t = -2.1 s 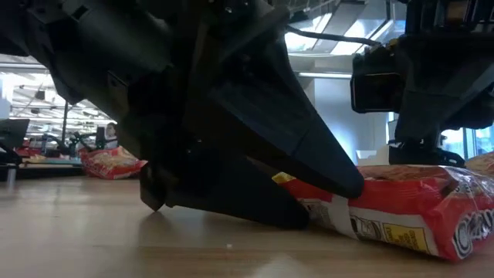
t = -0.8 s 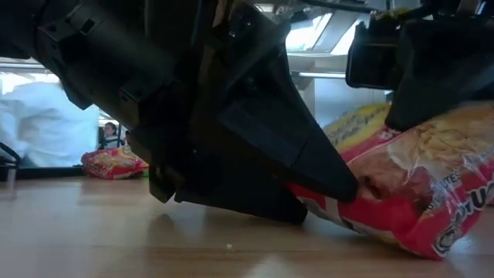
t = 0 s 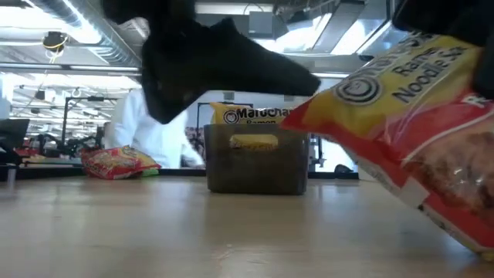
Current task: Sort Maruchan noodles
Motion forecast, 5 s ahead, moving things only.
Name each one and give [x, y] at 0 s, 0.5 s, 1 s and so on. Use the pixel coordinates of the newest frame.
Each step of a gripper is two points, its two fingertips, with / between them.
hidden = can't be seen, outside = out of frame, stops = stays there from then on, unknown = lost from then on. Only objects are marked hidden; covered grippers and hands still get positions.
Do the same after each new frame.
red ramen packet: [436, 143] [463, 135] [467, 124] [440, 108] [401, 50] [394, 62] [336, 58] [131, 11] [0, 4] hidden hidden
robot's left gripper: [319, 83]/outside [353, 97]/outside [344, 95]/[393, 7] [370, 83]/outside [369, 90]/outside [384, 64]/[407, 20] [320, 59]/[329, 28] outside outside outside outside
robot's right gripper: [492, 97]/[458, 123] outside outside outside/[468, 97] outside/[408, 34] outside/[392, 45] outside outside outside outside outside

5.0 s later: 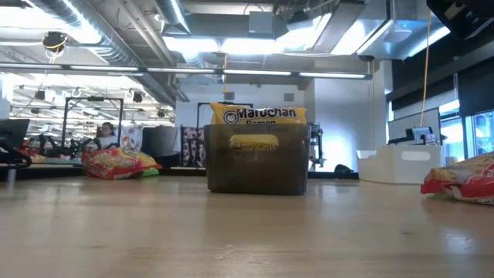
red ramen packet: [479, 179] [479, 179] [479, 179] [479, 179] [479, 179] [479, 179] [469, 183] [446, 193] [435, 198] [433, 199] [422, 199]
robot's left gripper: outside outside outside outside outside outside [224, 21]/outside [222, 11]/outside [254, 39]/[262, 5] [358, 142]/[386, 115] [365, 184]/[400, 153]
robot's right gripper: outside outside outside outside [483, 20]/[441, 63] outside outside [465, 175]/[460, 175] outside outside [397, 146]/[382, 148]

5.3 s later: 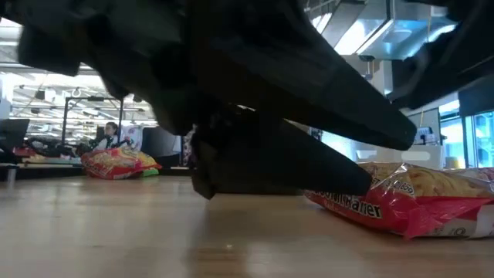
red ramen packet: [415, 199] [415, 199] [415, 199] [413, 171] [428, 156] [438, 132] [440, 125] [443, 121] [425, 89] [390, 59] [382, 60]
robot's left gripper: [370, 182]/[410, 141] [349, 181]/[382, 159] [331, 194]/[356, 188] [327, 204]/[348, 203] [353, 169]/[380, 157] [331, 124]/[353, 91] [340, 95]/[370, 36] [326, 75]/[345, 8] [351, 94]/[382, 30] [355, 93]/[385, 31] [359, 83]/[375, 49]
robot's right gripper: [448, 69]/[413, 102] [477, 140]/[478, 181] [450, 172]/[459, 215] [411, 145]/[412, 191] [399, 123]/[392, 159] [454, 119]/[442, 133] [464, 118]/[448, 131] [483, 121]/[464, 133] [438, 102]/[425, 116] [388, 52]/[377, 68] [430, 13]/[395, 61]

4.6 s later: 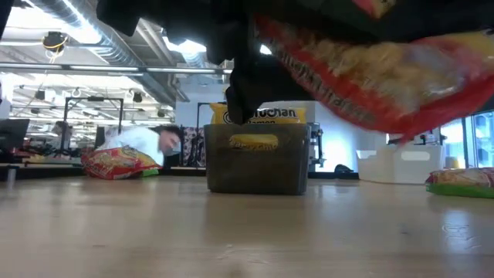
red ramen packet: [382, 54] [382, 62] hidden hidden hidden hidden [432, 0] [414, 10] [392, 21] [374, 30] [374, 27]
robot's left gripper: [356, 91]/[382, 36] [358, 84]/[374, 49] outside outside outside outside outside outside outside [353, 43]/outside [360, 32]/[370, 9]
robot's right gripper: [369, 40]/[360, 56] [492, 9]/[436, 67] outside outside outside outside outside [394, 37]/[383, 51] [395, 35]/[383, 50] [407, 33]/[393, 49] [407, 30]/[394, 47]

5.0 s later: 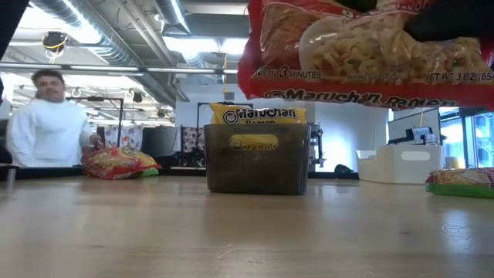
red ramen packet: [374, 27] [326, 5] [193, 3] hidden hidden hidden hidden hidden [4, 133] stops
robot's left gripper: [360, 32]/[370, 9] outside outside outside outside outside outside outside outside [71, 33]/[69, 14] outside
robot's right gripper: [407, 30]/[394, 47] outside outside outside outside outside outside outside outside outside outside/[401, 35]

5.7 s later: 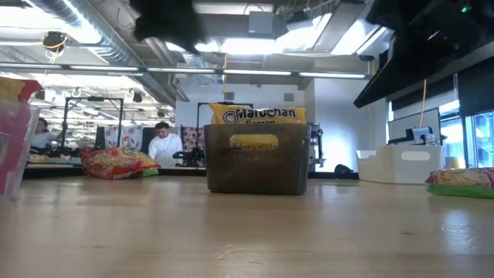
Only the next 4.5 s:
red ramen packet: [119, 163] [120, 163] [121, 164] [131, 170] [133, 173] [136, 177] [187, 188] [264, 198] [286, 198] [308, 198]
robot's left gripper: [204, 54]/[211, 45] [130, 120]/[132, 121] [123, 158]/[123, 158] [132, 166]/[132, 166] [135, 164]/[135, 163] [146, 166]/[146, 166] [175, 179]/[175, 179] [353, 96]/[354, 96] outside [193, 195]/[193, 195]
robot's right gripper: [362, 99]/[359, 101] [367, 119]/[365, 120] [365, 121]/[363, 122] [365, 121]/[363, 122] [365, 121]/[363, 122] [366, 122]/[364, 123] [370, 123]/[367, 125] [410, 55]/[396, 71] [405, 59]/[388, 111] [362, 144]/[364, 202]

